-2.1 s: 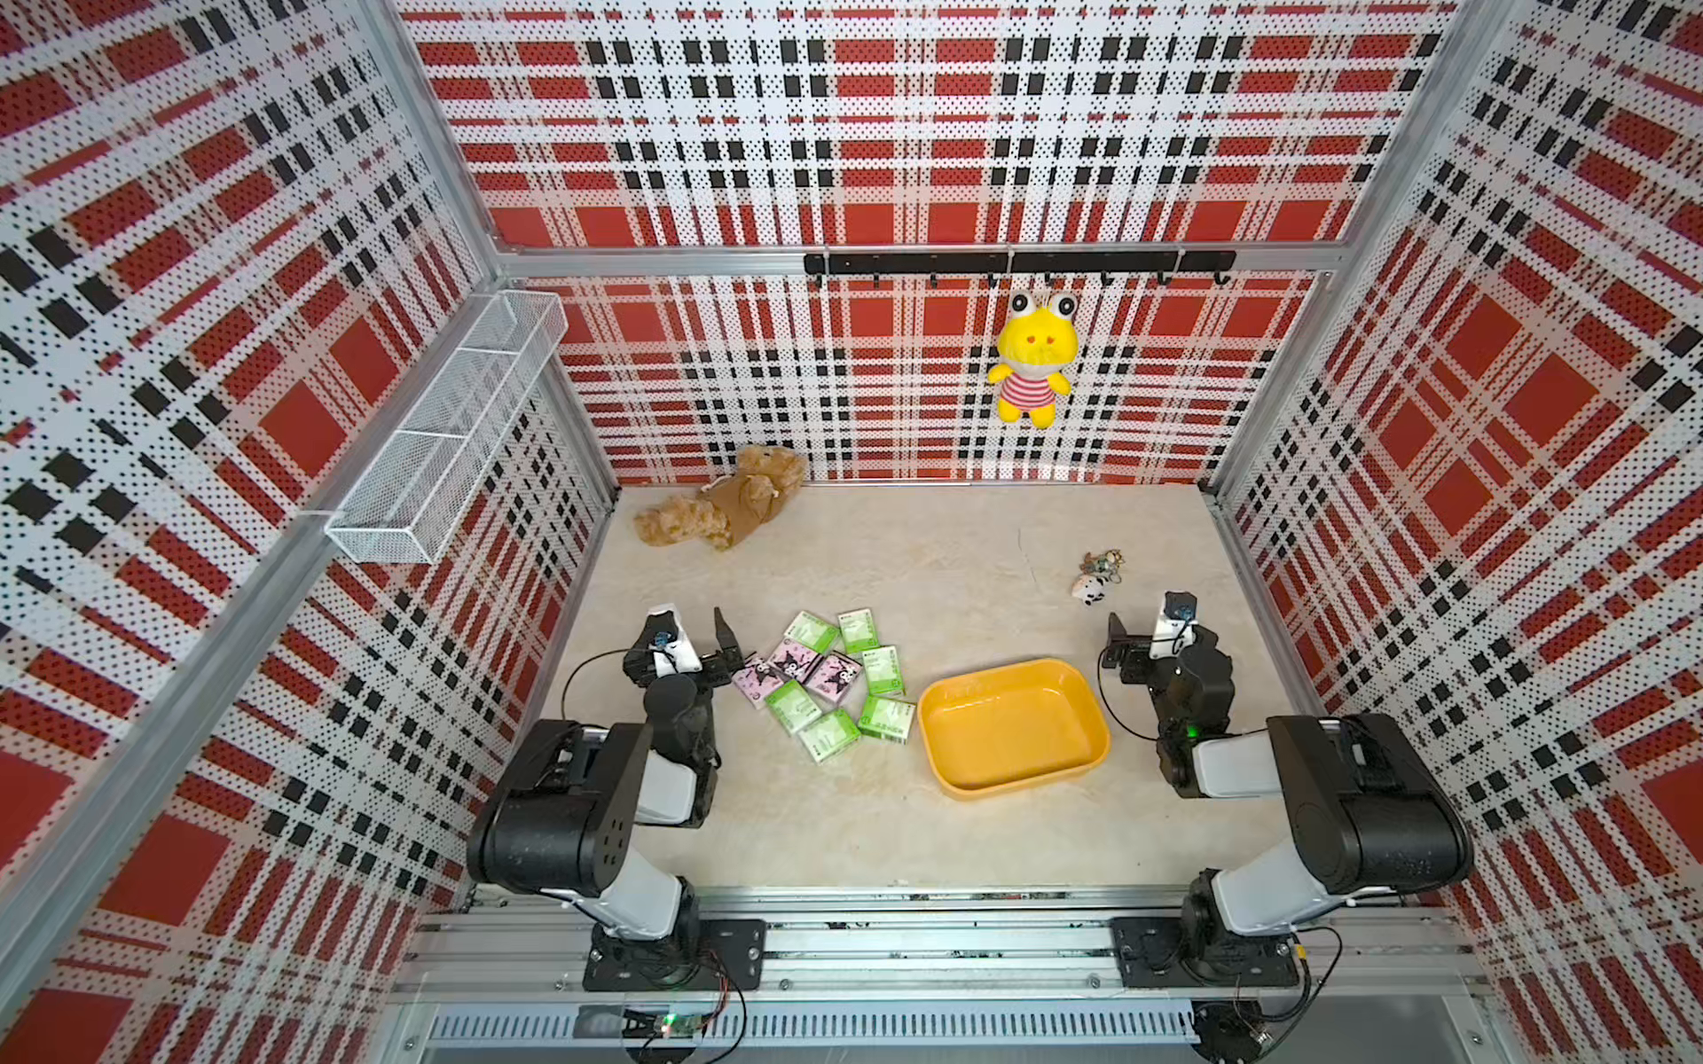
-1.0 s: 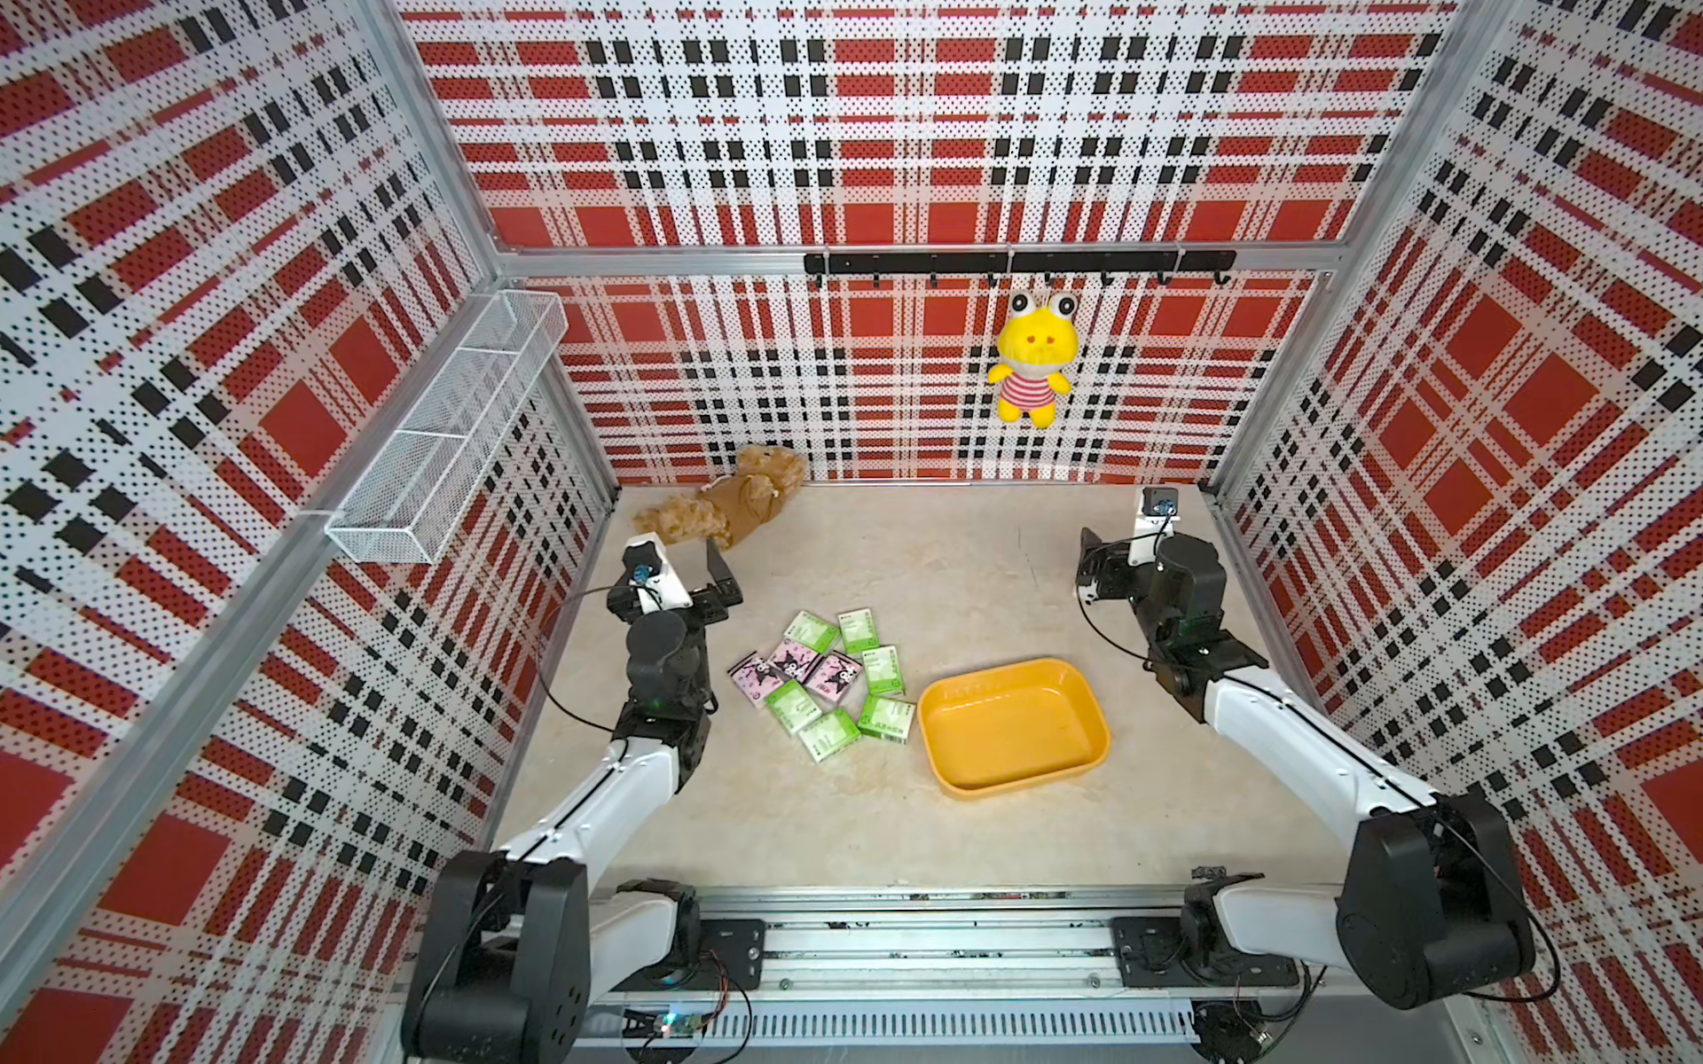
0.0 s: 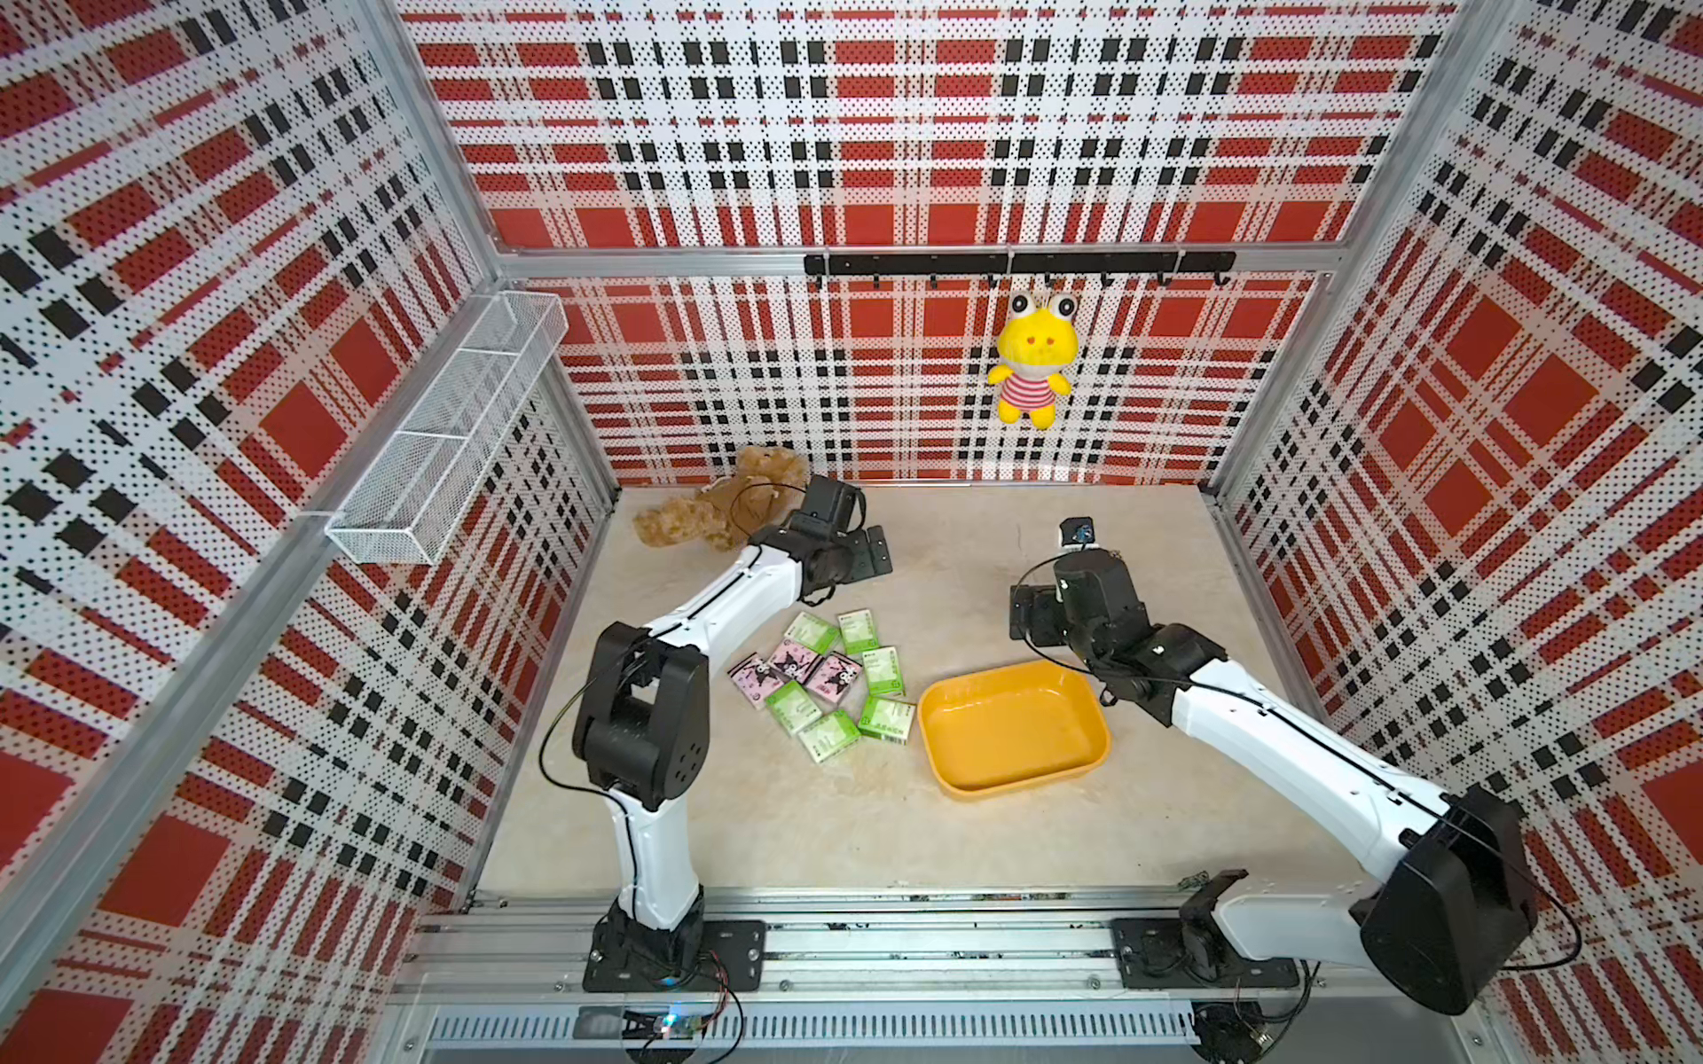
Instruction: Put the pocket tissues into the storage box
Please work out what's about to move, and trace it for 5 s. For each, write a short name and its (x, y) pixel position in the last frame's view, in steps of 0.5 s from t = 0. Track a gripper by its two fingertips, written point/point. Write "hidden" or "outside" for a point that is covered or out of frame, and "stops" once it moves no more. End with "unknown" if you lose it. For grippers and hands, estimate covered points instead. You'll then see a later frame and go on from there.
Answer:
robot's left gripper: (827, 571)/(886, 555) (852, 603)/(910, 584) (833, 636)/(892, 619) (845, 642)/(904, 625) (838, 645)/(896, 627) (833, 646)/(885, 629) (839, 641)/(880, 628) (854, 623)/(874, 617) (914, 594)/(940, 594) (1020, 631)/(1046, 643) (990, 659)/(1010, 688)
robot's right gripper: (1013, 593)/(1085, 591) (1015, 614)/(1085, 610) (1013, 621)/(1083, 616) (1013, 626)/(1083, 622) (1014, 630)/(1084, 625) (1013, 632)/(1082, 626) (1011, 635)/(1080, 628) (1012, 635)/(1080, 628) (1095, 582)/(1167, 598) (1154, 577)/(1226, 605) (1162, 576)/(1233, 605)

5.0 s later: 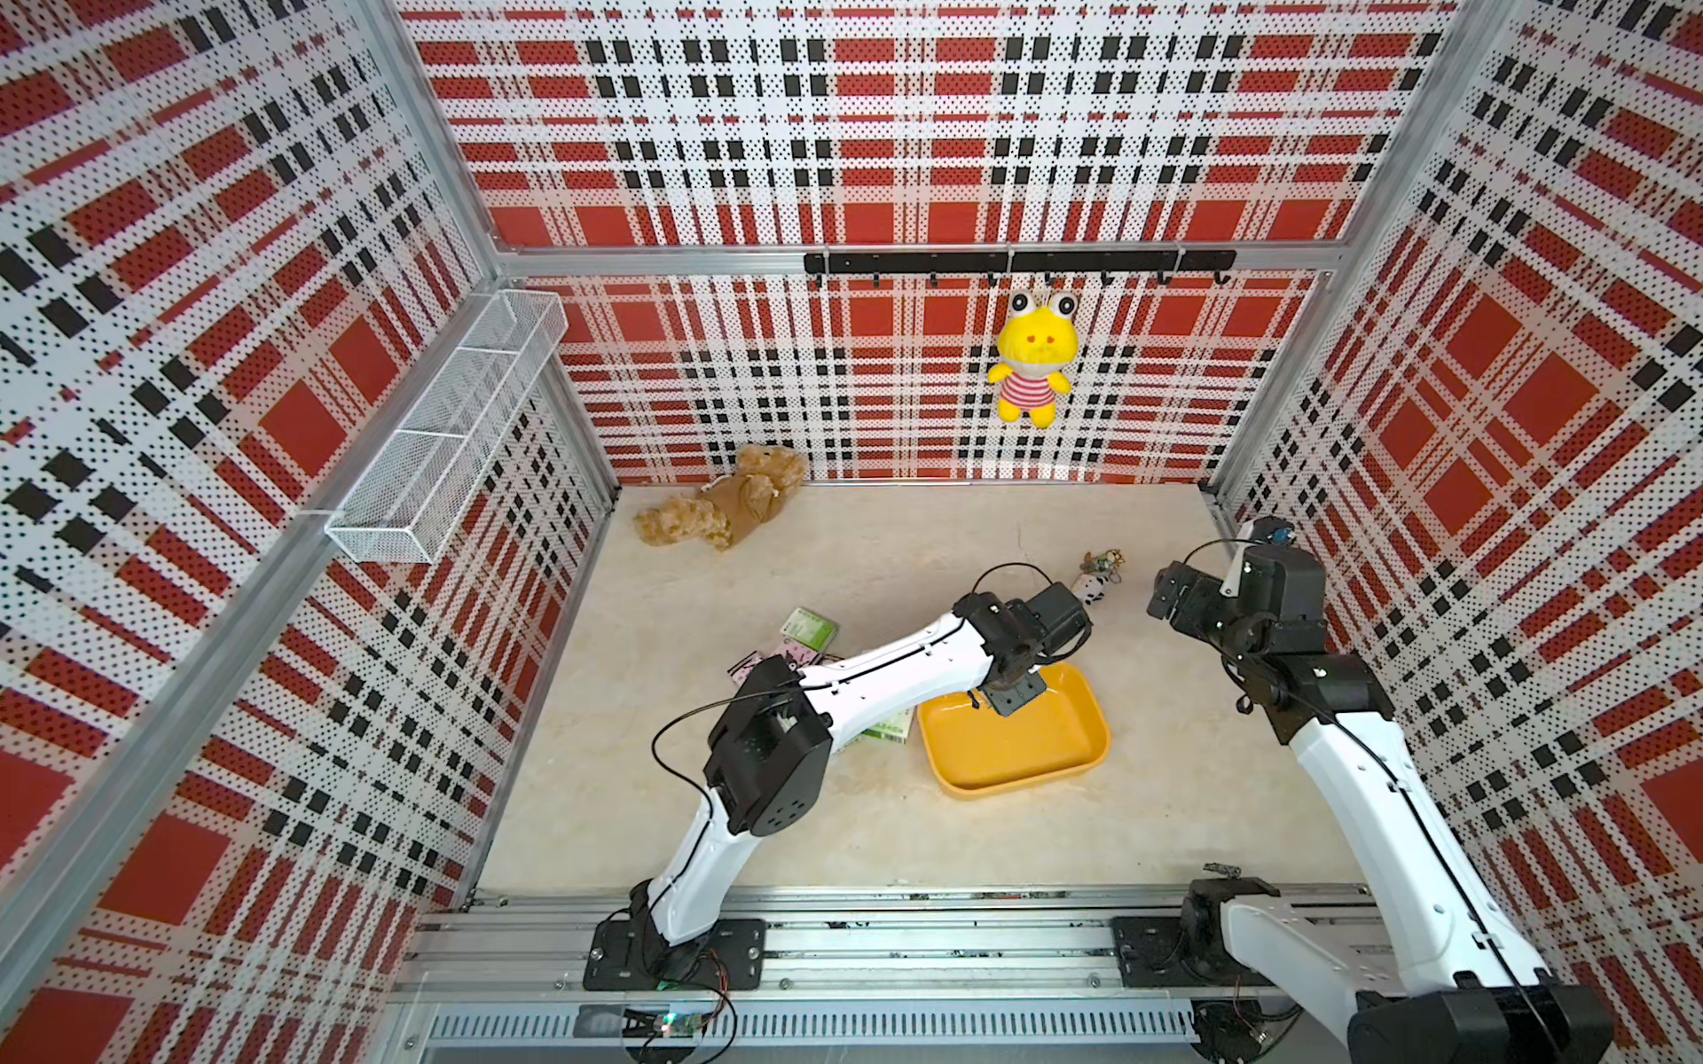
robot's left gripper: (989, 661)/(1010, 690) (1043, 677)/(1061, 709) (1049, 683)/(1066, 713) (1042, 687)/(1059, 716) (1033, 685)/(1050, 713) (1034, 678)/(1056, 712) (1056, 620)/(1087, 659) (895, 472)/(950, 482) (715, 533)/(765, 514) (723, 553)/(772, 534) (729, 558)/(777, 540)
robot's right gripper: (1162, 576)/(1233, 605) (1163, 586)/(1234, 615) (1170, 588)/(1242, 617) (1171, 593)/(1243, 622) (1172, 596)/(1244, 624) (1174, 598)/(1247, 625) (1175, 596)/(1249, 623) (1079, 584)/(1152, 588) (924, 592)/(989, 580) (866, 644)/(922, 628) (862, 674)/(915, 656)

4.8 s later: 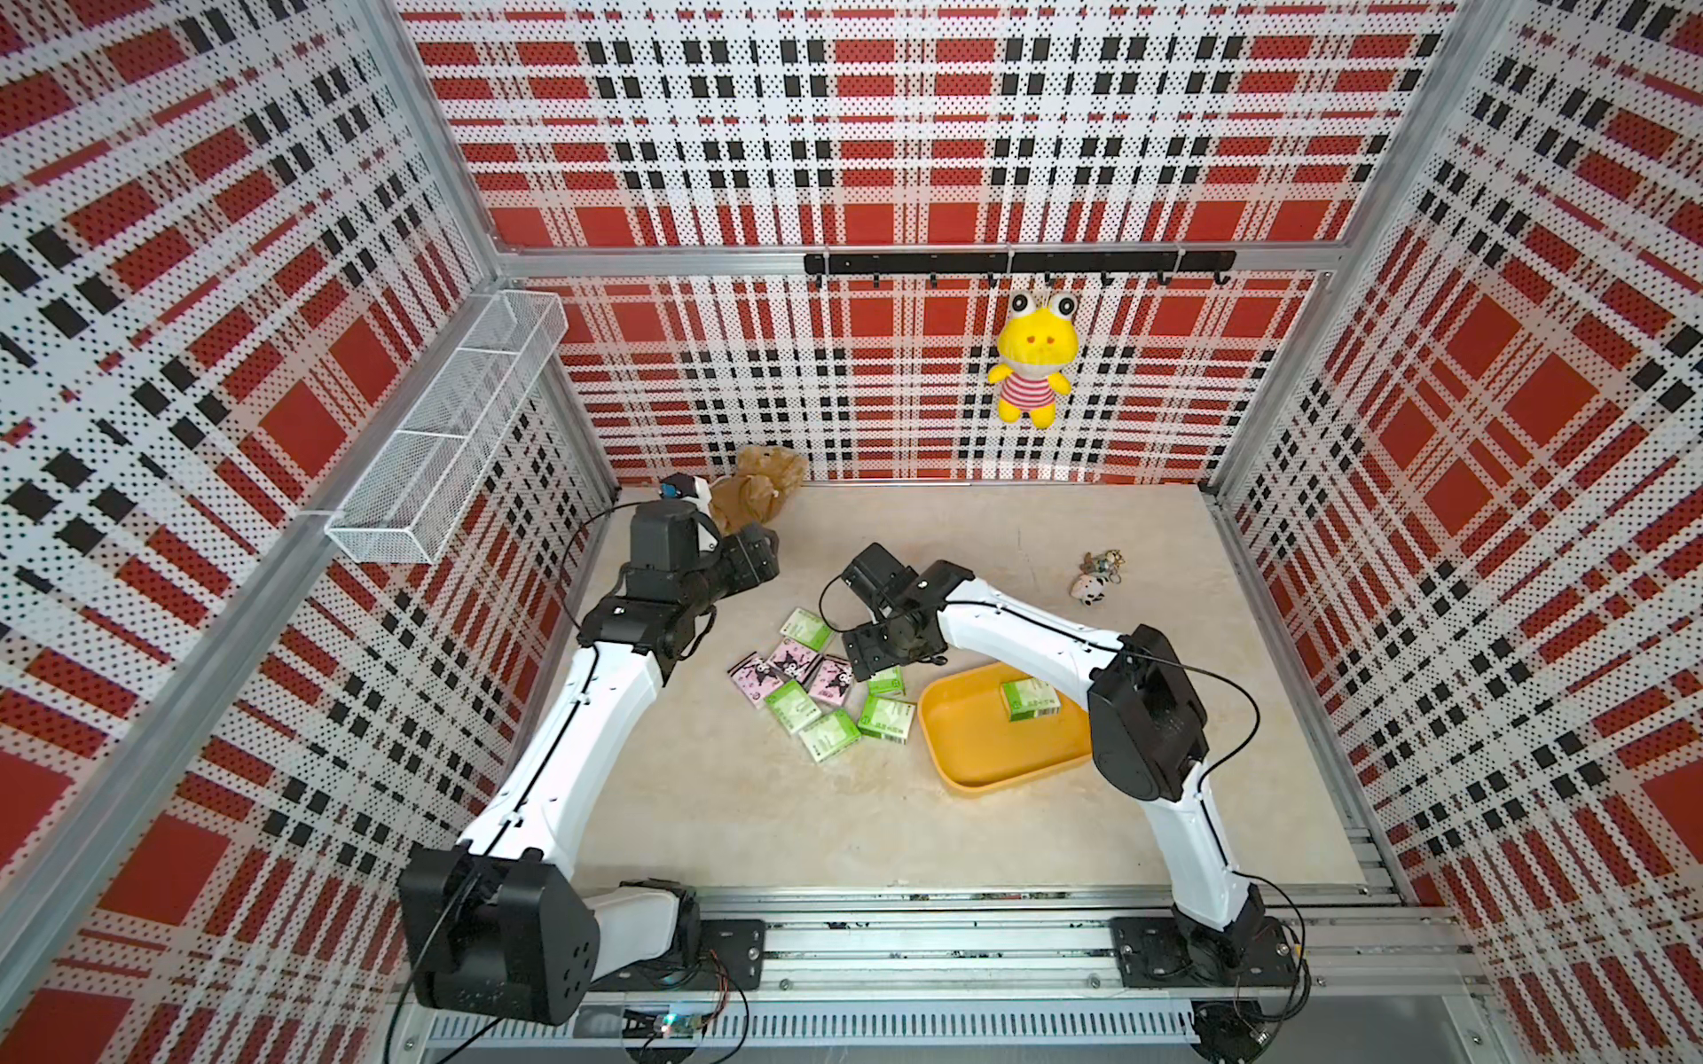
green tissue pack: (881, 670) (881, 670) (881, 670) (881, 670) (885, 670) hidden hidden hidden hidden (953, 724) (951, 724)
robot's right gripper: (859, 663)/(912, 645) (862, 677)/(914, 658) (865, 686)/(914, 667) (860, 678)/(904, 661) (873, 679)/(898, 670) (889, 640)/(912, 634) (982, 662)/(1008, 655) (964, 726)/(990, 718) (952, 734)/(977, 726) (938, 731)/(966, 722) (927, 731)/(964, 719)

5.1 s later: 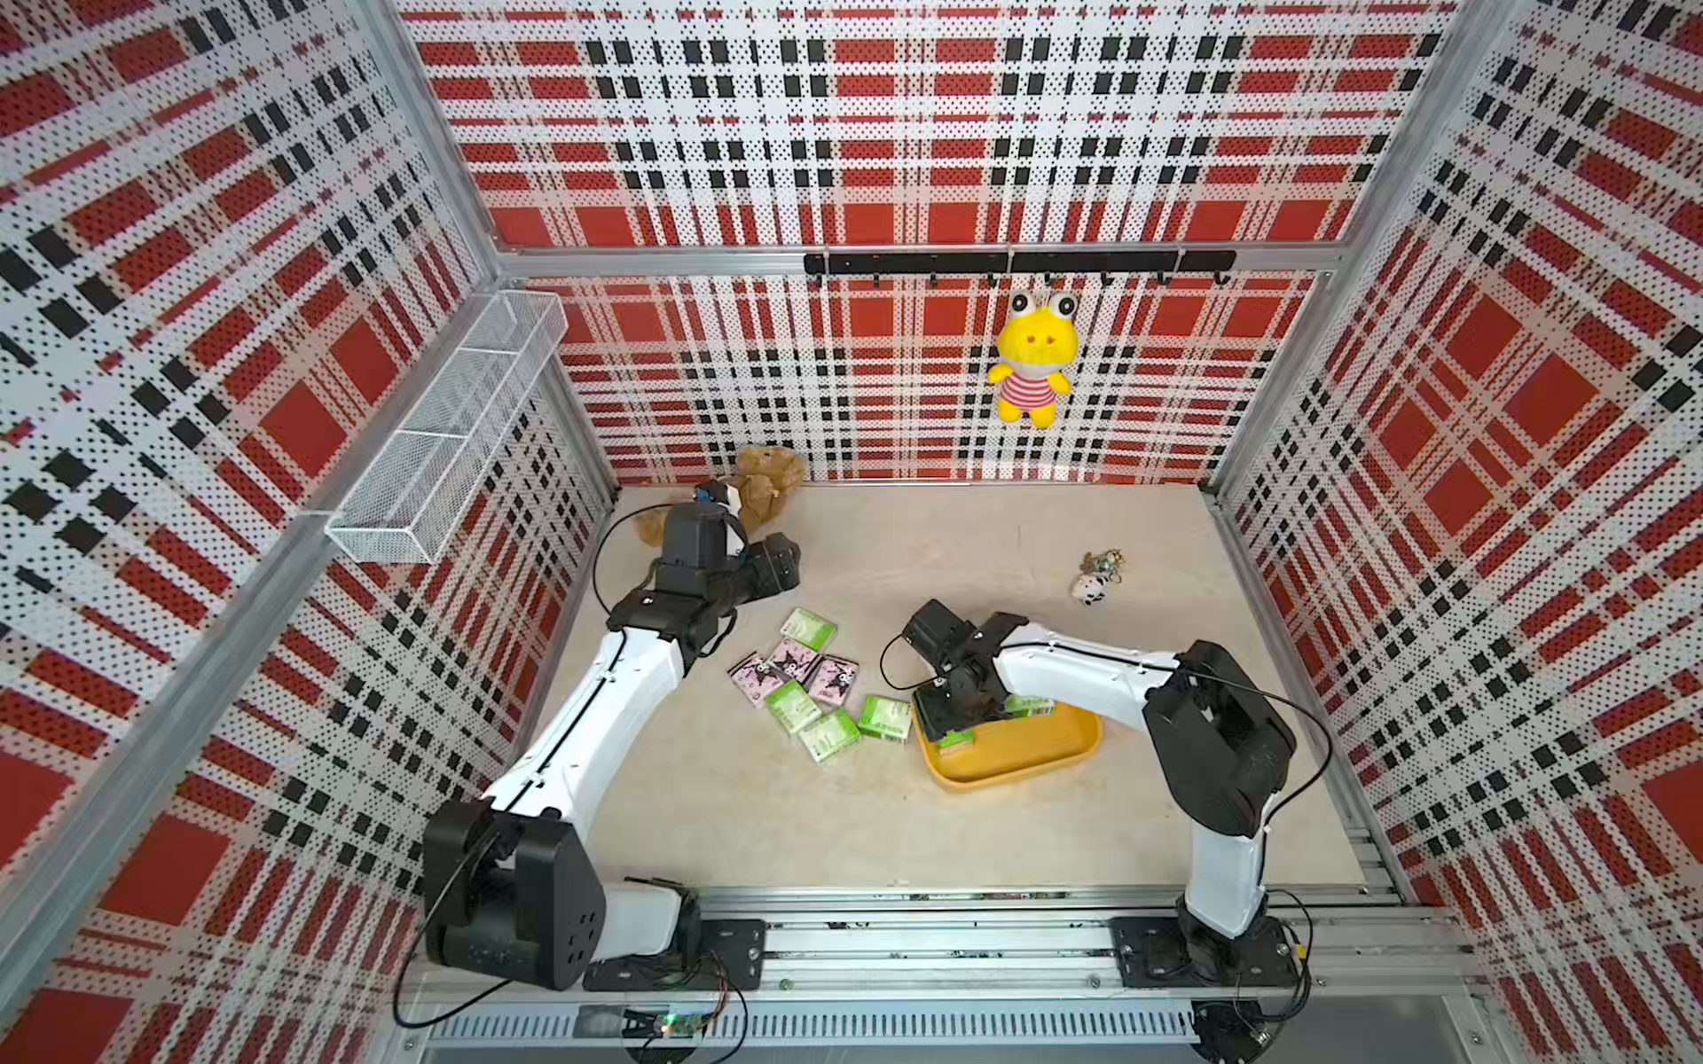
green tissue pack: (884, 716) (884, 716) (884, 716) (884, 716) (884, 716) (884, 716) hidden hidden hidden (1001, 713) (995, 716)
robot's right gripper: (926, 729)/(965, 716) (913, 673)/(959, 651) (870, 686)/(902, 646) (859, 731)/(885, 685) (870, 744)/(894, 698) (875, 743)/(896, 702) (880, 736)/(897, 706) (870, 674)/(892, 650) (958, 656)/(991, 642) (981, 716)/(1014, 704) (977, 724)/(1010, 713)

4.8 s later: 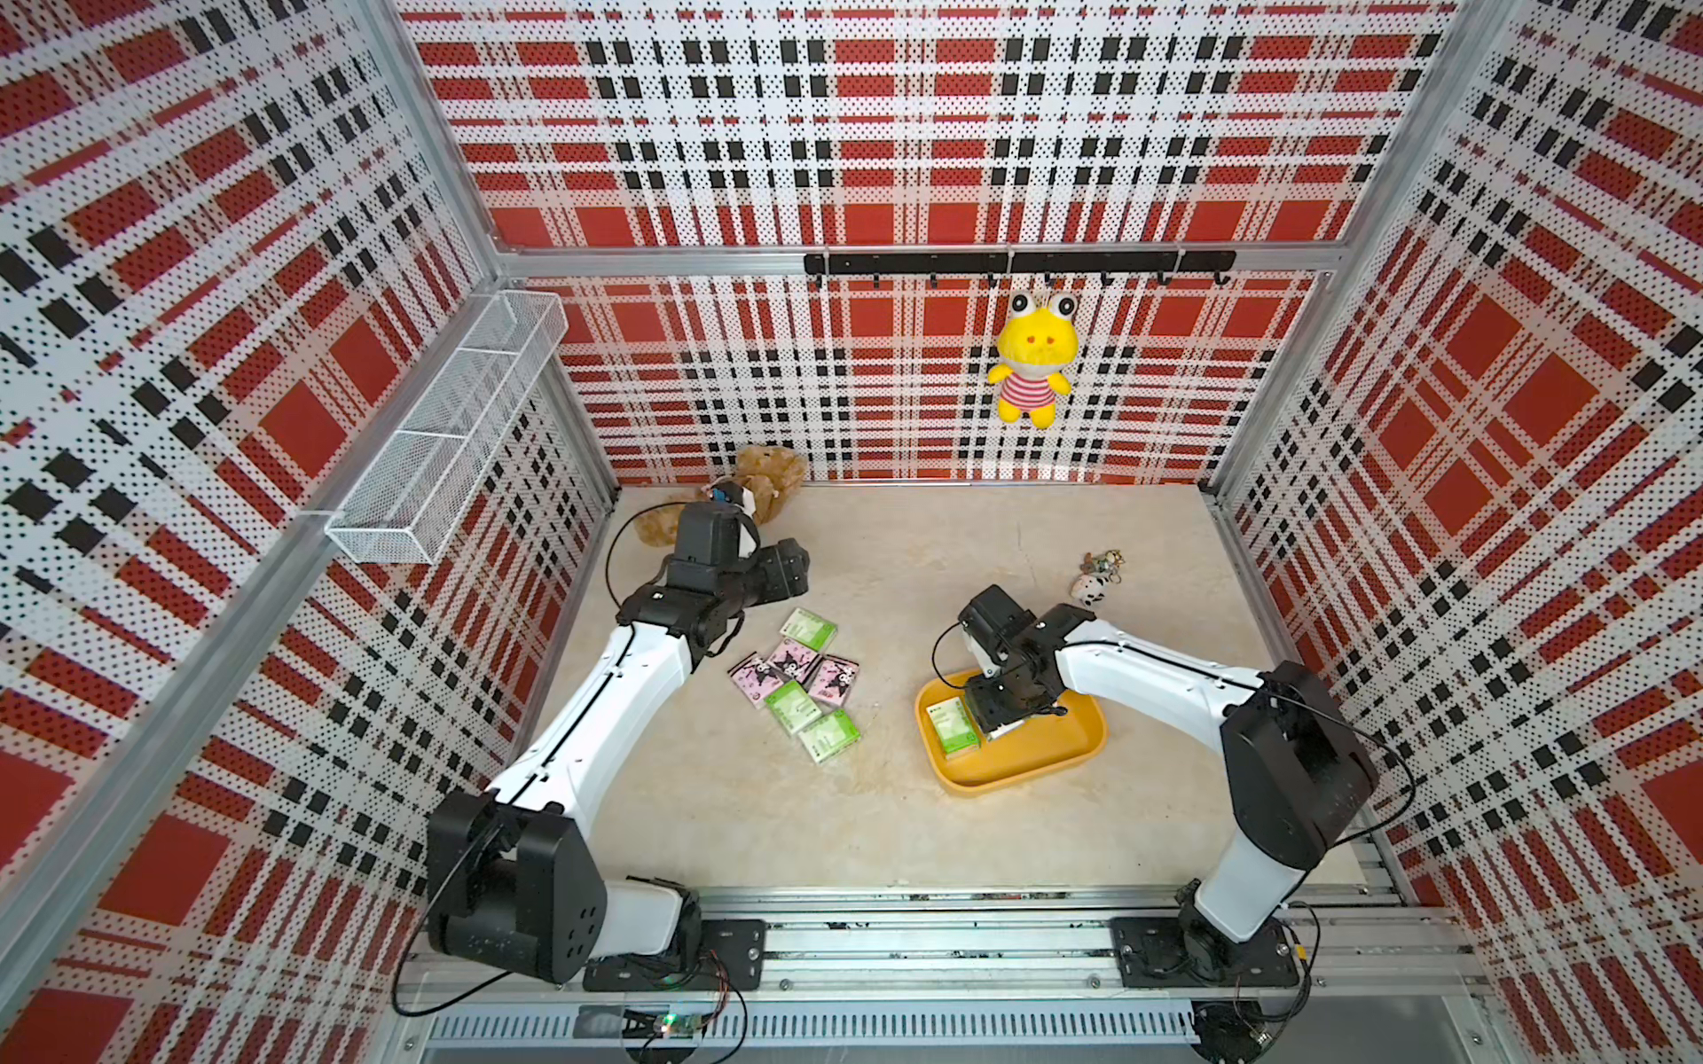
robot's left gripper: (759, 570)/(808, 558) (758, 570)/(808, 558) (758, 570)/(808, 558) (758, 570)/(807, 558) (695, 579)/(739, 552) (691, 585)/(731, 556) (693, 585)/(733, 556) (693, 585)/(733, 556) (694, 587)/(734, 559) (694, 587)/(734, 559) (711, 586)/(752, 559)
robot's right gripper: (977, 719)/(1010, 707) (971, 720)/(1008, 706) (966, 713)/(1009, 699) (924, 663)/(969, 645) (823, 719)/(876, 685) (801, 742)/(856, 705) (804, 753)/(858, 716) (797, 759)/(849, 722) (807, 753)/(845, 728) (829, 726)/(869, 702) (964, 708)/(1012, 695)

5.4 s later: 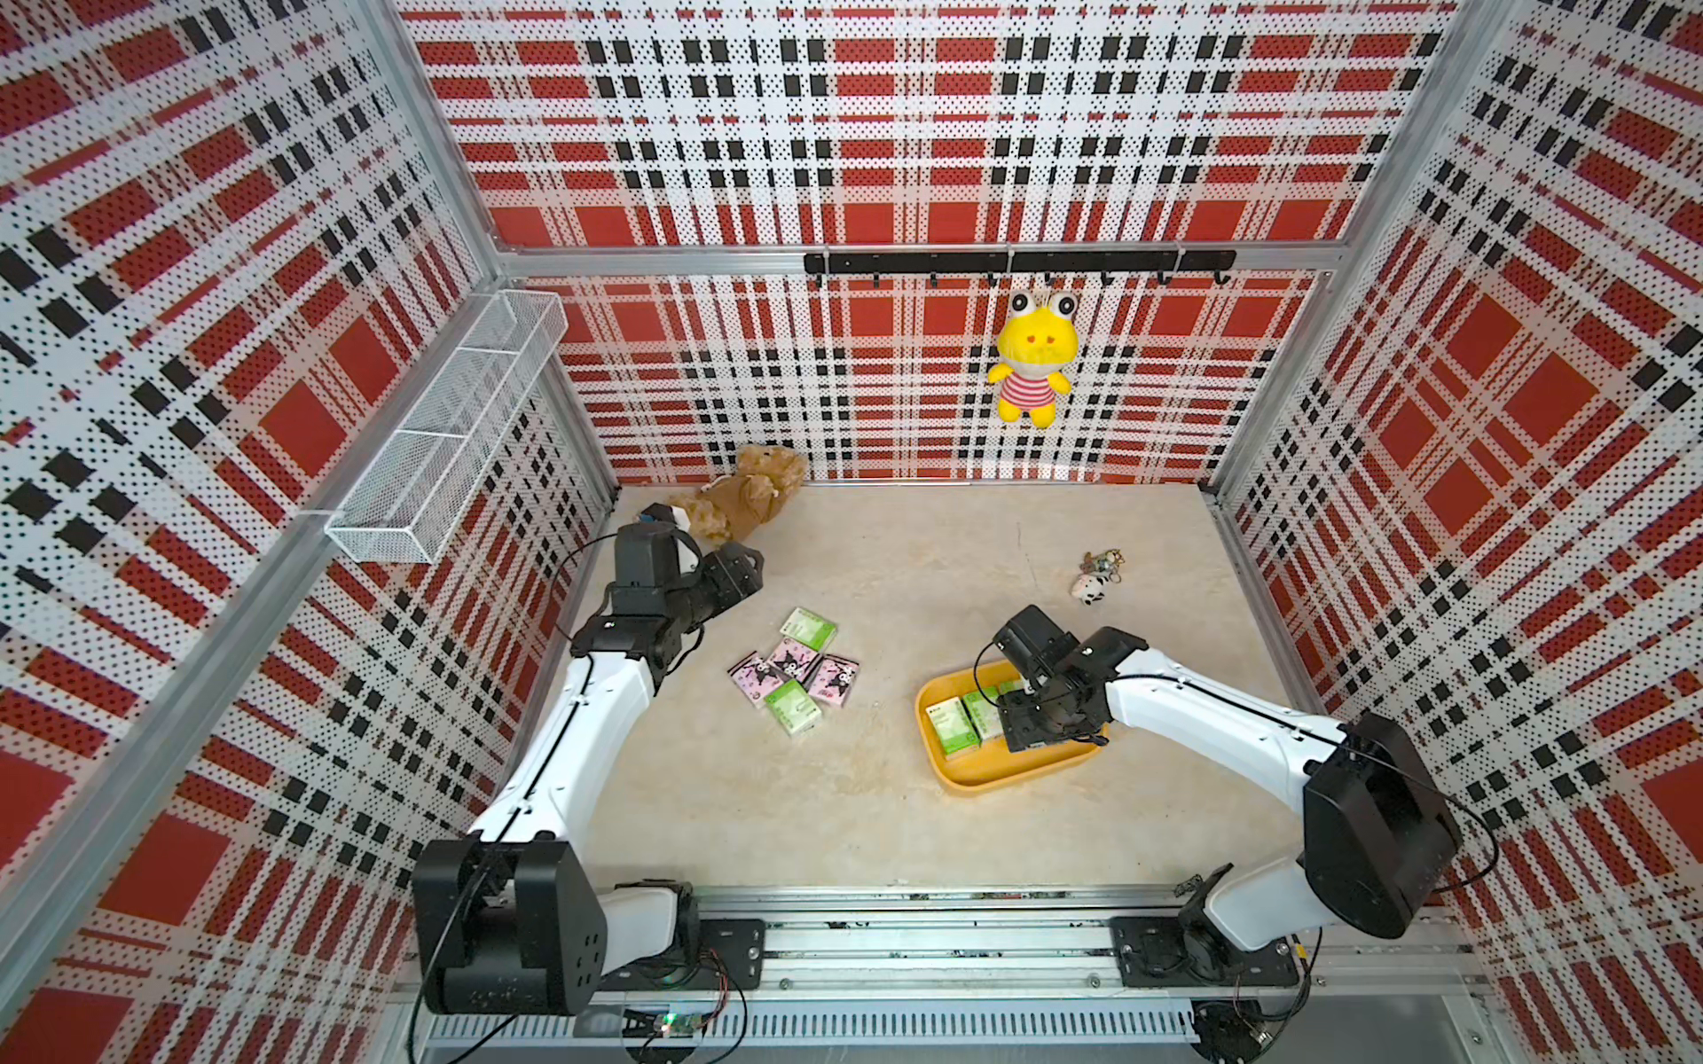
robot's left gripper: (720, 584)/(761, 558) (718, 584)/(759, 558) (711, 584)/(752, 556) (711, 583)/(752, 556) (711, 584)/(752, 557) (715, 584)/(756, 557) (668, 581)/(707, 549) stops
robot's right gripper: (1010, 734)/(1059, 724) (1026, 733)/(1075, 723) (1022, 739)/(1071, 728) (1013, 726)/(1071, 712) (1007, 695)/(1067, 681) (968, 692)/(1028, 671) (804, 704)/(860, 673) (777, 713)/(831, 683) (764, 717)/(818, 686) stops

